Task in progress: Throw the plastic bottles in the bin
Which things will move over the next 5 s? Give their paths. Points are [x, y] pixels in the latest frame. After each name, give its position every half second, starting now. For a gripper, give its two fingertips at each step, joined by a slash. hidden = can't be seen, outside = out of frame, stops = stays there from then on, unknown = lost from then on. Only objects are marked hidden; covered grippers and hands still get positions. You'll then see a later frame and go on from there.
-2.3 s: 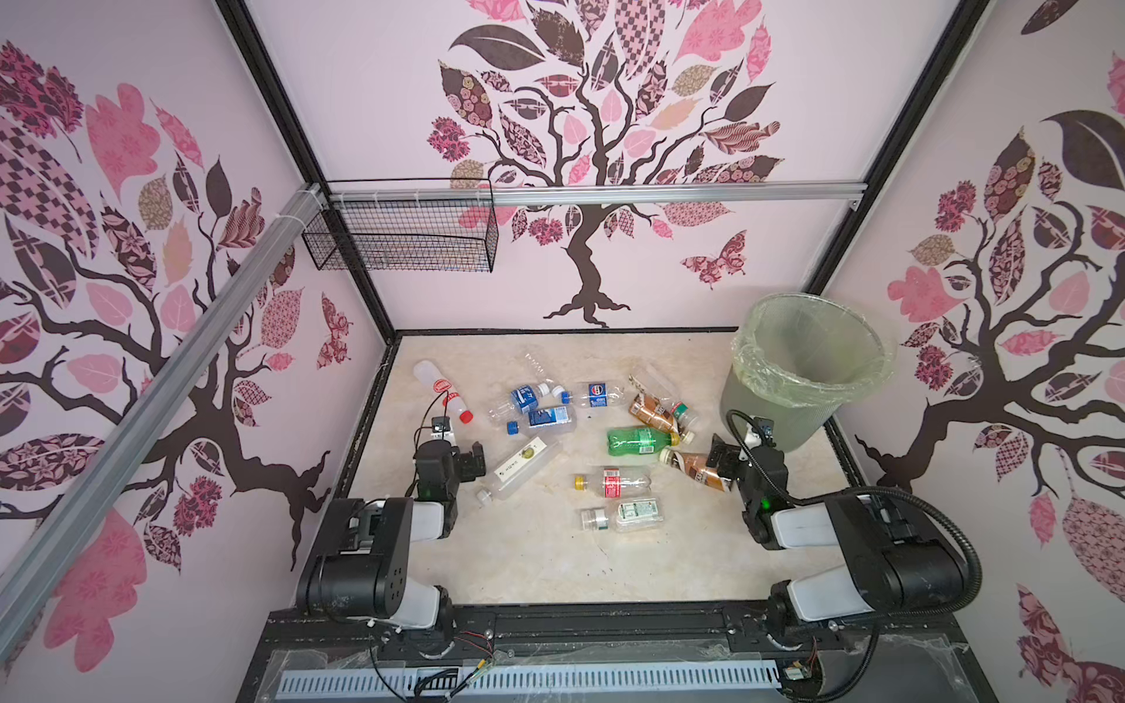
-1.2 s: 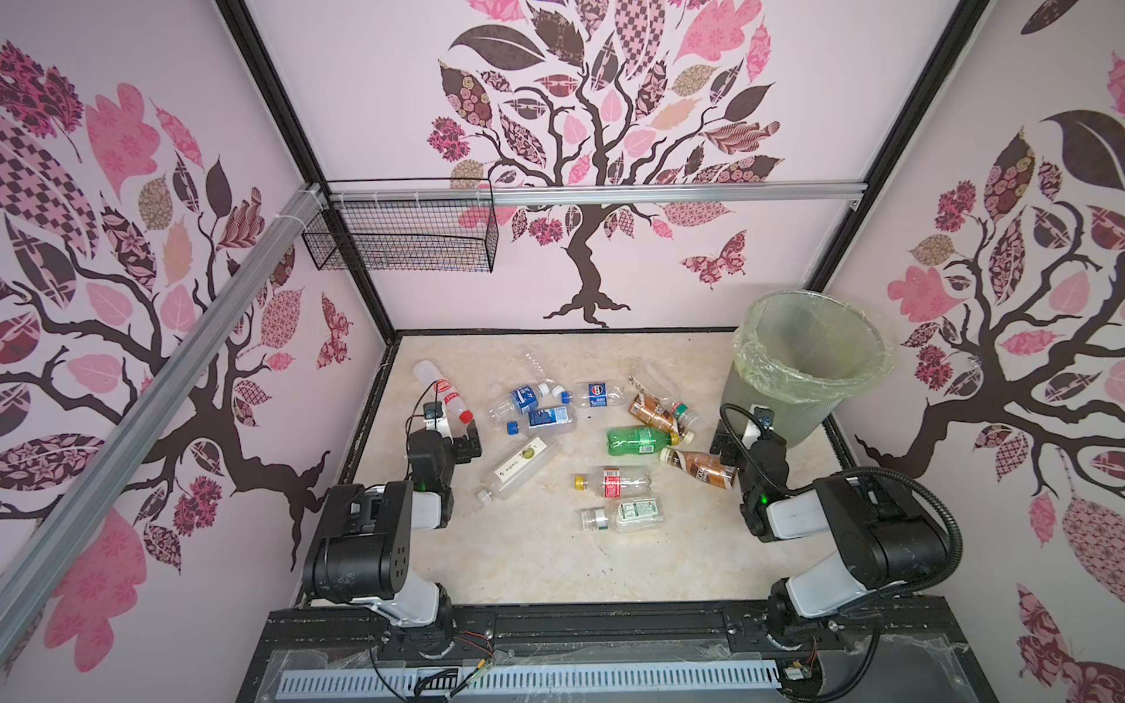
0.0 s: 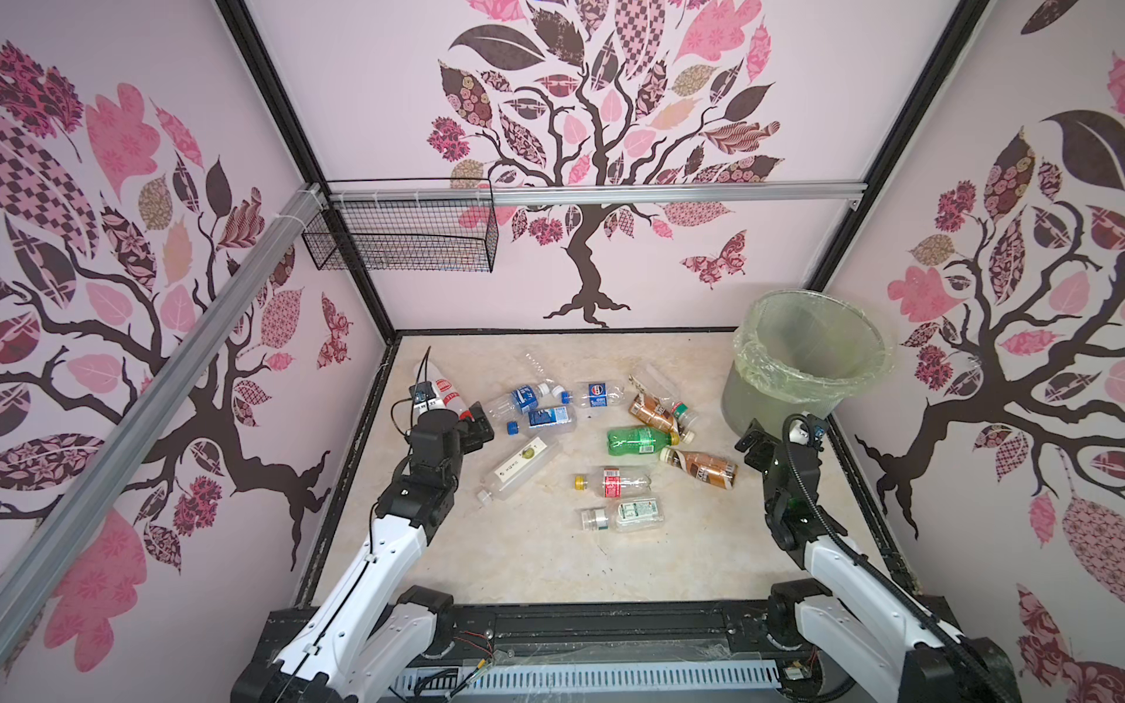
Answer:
green lined bin: [803, 367] [803, 367] [803, 367] [803, 367] [799, 365] [787, 360] [754, 347] stops
robot's left gripper: [436, 421]/[481, 406] [530, 402]/[576, 401] [552, 399]/[598, 403] [554, 397]/[600, 401] [557, 399]/[602, 403] [556, 398]/[602, 402] [551, 397]/[597, 402] [549, 404]/[595, 408] [537, 410]/[584, 413] [554, 432]/[598, 434] [562, 442]/[604, 443]
robot's right gripper: [754, 421]/[795, 443] [763, 406]/[806, 431] [796, 351]/[844, 381] [851, 364]/[891, 405] [834, 358]/[873, 393] [803, 347]/[843, 374] [758, 341]/[799, 361] [759, 334]/[803, 352] [769, 321]/[819, 338] [685, 434]/[735, 427] [690, 473]/[733, 458]

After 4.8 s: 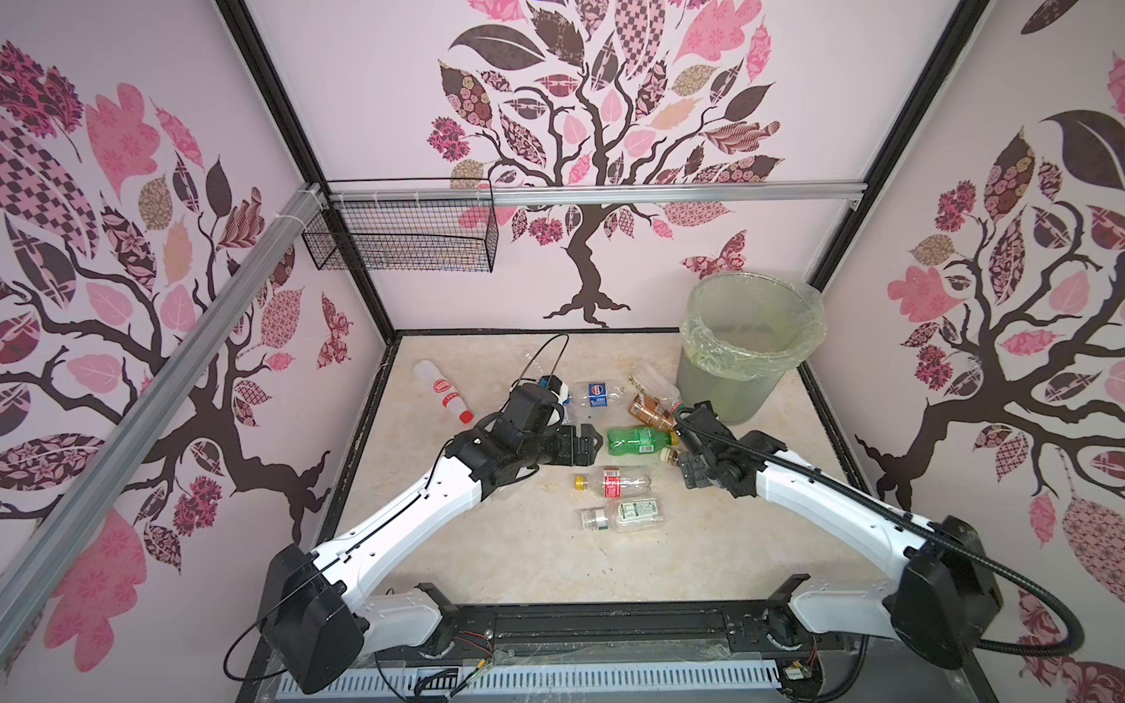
brown coffee bottle: [700, 467] [700, 467] [700, 471] [699, 474] [691, 464] [678, 401] [738, 314] [773, 262] hidden hidden hidden
robot's left gripper: [560, 441]/[602, 442] [556, 438]/[596, 435] [554, 439]/[593, 435] [553, 442]/[593, 438] [553, 430]/[594, 425] [568, 399]/[608, 398] [601, 336]/[640, 347] [606, 337]/[646, 351] [579, 361]/[623, 366] [507, 423]/[553, 421] [488, 467]/[532, 469]
robot's right gripper: [694, 466]/[741, 455] [689, 472]/[728, 452] [689, 477]/[718, 460] [687, 477]/[708, 464] [678, 470]/[699, 460] [666, 407]/[689, 399] [724, 261]/[758, 258] [744, 292]/[799, 294] [728, 282]/[787, 282] [615, 400]/[659, 378] [610, 446]/[653, 427]

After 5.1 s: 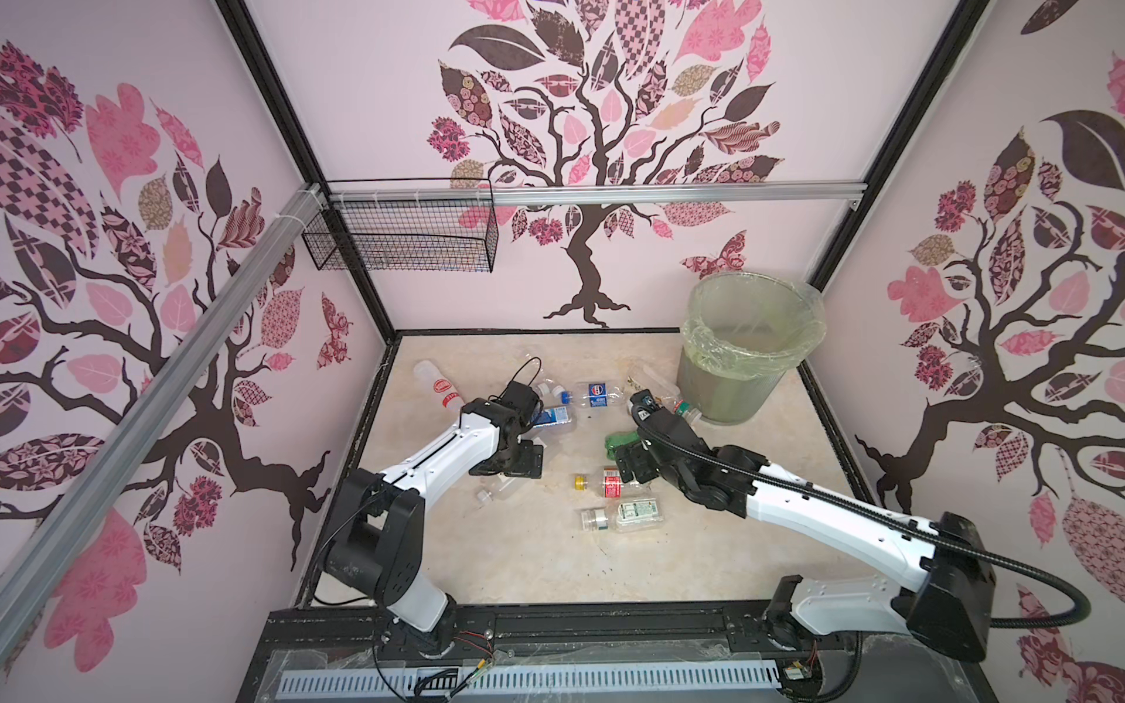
clear bottle with yellow-white label: [517, 467] [517, 471] [538, 444] [563, 412] [587, 387] [609, 367] [616, 369] [706, 300] [798, 234] hidden hidden
robot's left gripper: [488, 469]/[532, 472] [493, 475]/[531, 480] [509, 476]/[533, 479] [548, 436]/[571, 440] [595, 383]/[618, 389] [607, 378]/[630, 385] [609, 380]/[638, 389] [604, 356]/[646, 371] [615, 332]/[657, 349] [612, 335]/[654, 353] [587, 346]/[633, 355]
robot's right gripper: [614, 450]/[657, 431] [621, 451]/[664, 432] [628, 447]/[670, 435] [630, 387]/[671, 387] [622, 333]/[659, 338] [611, 340]/[641, 344] [612, 342]/[630, 345] [670, 300]/[696, 302] [839, 163]/[885, 173] [752, 252]/[807, 261] [758, 228]/[815, 243]

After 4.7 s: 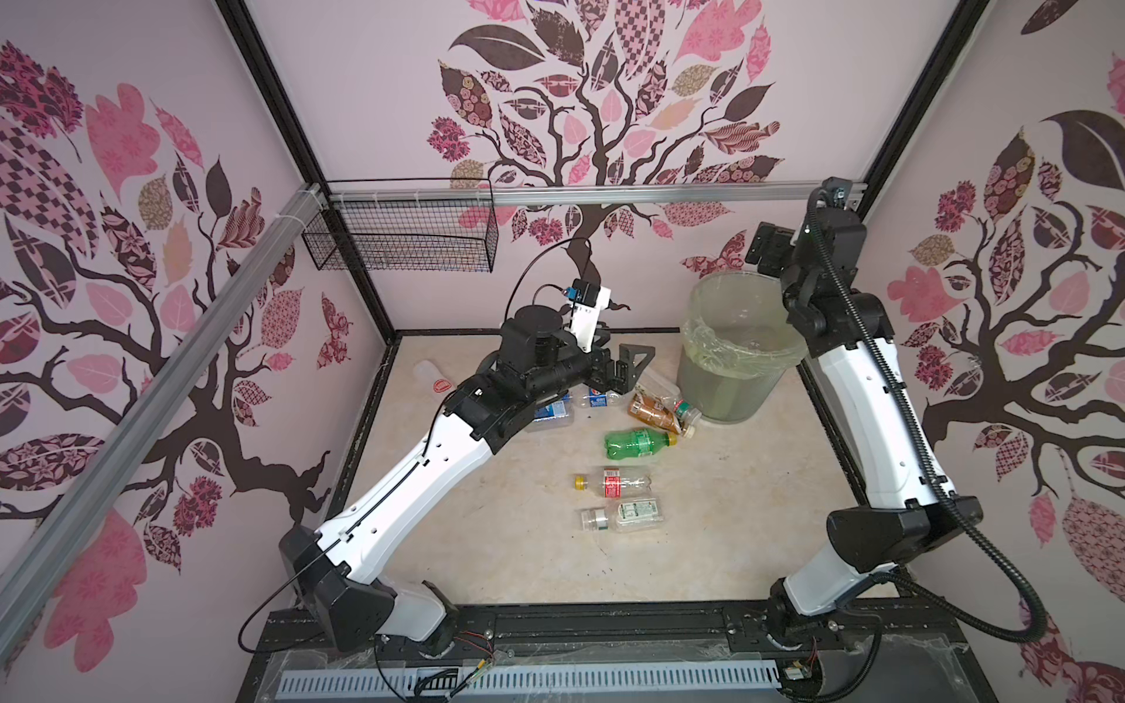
white bottle with red cap: [443, 390] [443, 390] [443, 390] [443, 390] [443, 390] [445, 392] [491, 376] [538, 359] [572, 353] [587, 362] [602, 371]
robot's left gripper: [611, 336]/[654, 352] [535, 346]/[582, 344] [435, 391]/[472, 369] [442, 414]/[473, 395] [442, 414]/[468, 398] [450, 417]/[466, 407] [461, 422]/[470, 415] [515, 381]/[527, 377] [587, 397]/[600, 399] [603, 403]/[615, 405] [603, 410]/[615, 412]
robot's right gripper: [765, 228]/[823, 241] [688, 271]/[740, 277] [584, 370]/[629, 355] [573, 385]/[616, 368] [577, 395]/[618, 376] [578, 392]/[620, 373] [581, 391]/[623, 376] [605, 371]/[644, 368] [625, 348]/[657, 356] [615, 330]/[640, 341] [603, 332]/[619, 341]

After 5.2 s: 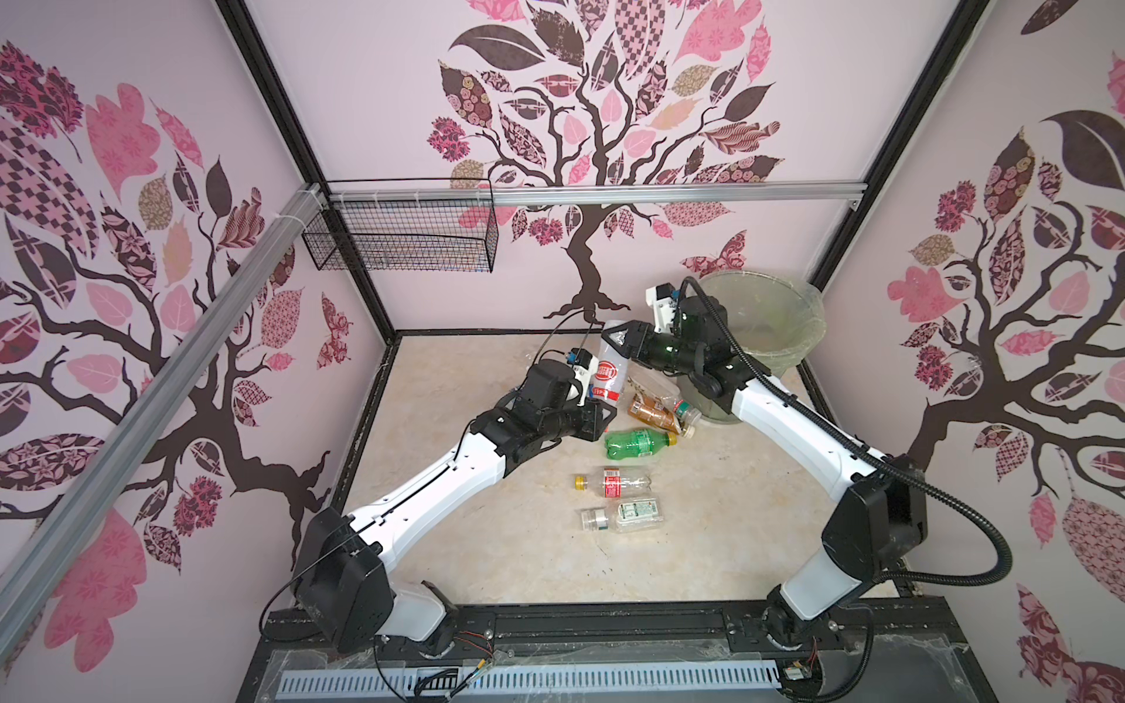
white bottle with red cap: [608, 374] [647, 347] [758, 272] [823, 239] [745, 322] hidden hidden hidden hidden hidden hidden
robot's left gripper: [603, 410]/[615, 413] [591, 396]/[628, 404] [613, 331]/[656, 342] [621, 333]/[664, 346] [607, 348]/[651, 359] [552, 371]/[596, 369] [548, 447]/[587, 439] [549, 488]/[586, 478] [546, 495]/[583, 485] [540, 504]/[577, 496] [533, 512]/[570, 503]
robot's right gripper: [604, 333]/[616, 340] [628, 319]/[643, 323] [787, 206]/[815, 213] [805, 191]/[841, 199] [756, 237]/[816, 244] [702, 281]/[759, 285] [647, 406]/[694, 400] [634, 498]/[677, 483] [631, 514]/[673, 499] [622, 533]/[662, 515] [603, 518]/[645, 503]

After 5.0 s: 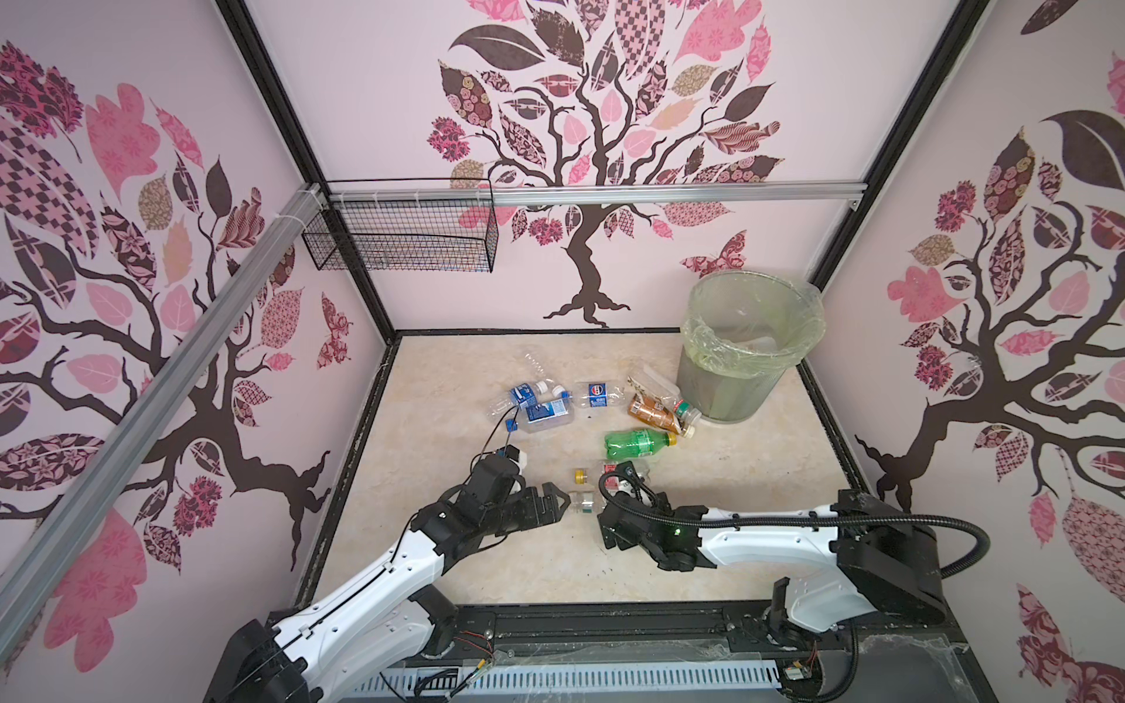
red-label bottle with yellow cap: [613, 475] [613, 469] [613, 467] [613, 459] [613, 445] [613, 441] stops
clear bottle with green-white label: [610, 501] [597, 495] [587, 493] [587, 485] [590, 476] [593, 473] [595, 475] [601, 477] [613, 478] stops
robot's left gripper: [533, 512]/[570, 503] [523, 515]/[559, 502] [519, 520]/[557, 509] [521, 514]/[558, 501] [526, 512]/[564, 500] [534, 497]/[573, 496] [546, 483]/[581, 488] [567, 490]/[594, 498] [577, 500]/[602, 509] stops
robot's right gripper: [603, 518]/[645, 503] [585, 508]/[626, 492] [600, 514]/[641, 501] [603, 509]/[644, 498] [604, 490]/[645, 480] [617, 491]/[659, 483] [629, 491]/[671, 484] [634, 487]/[676, 481] stops

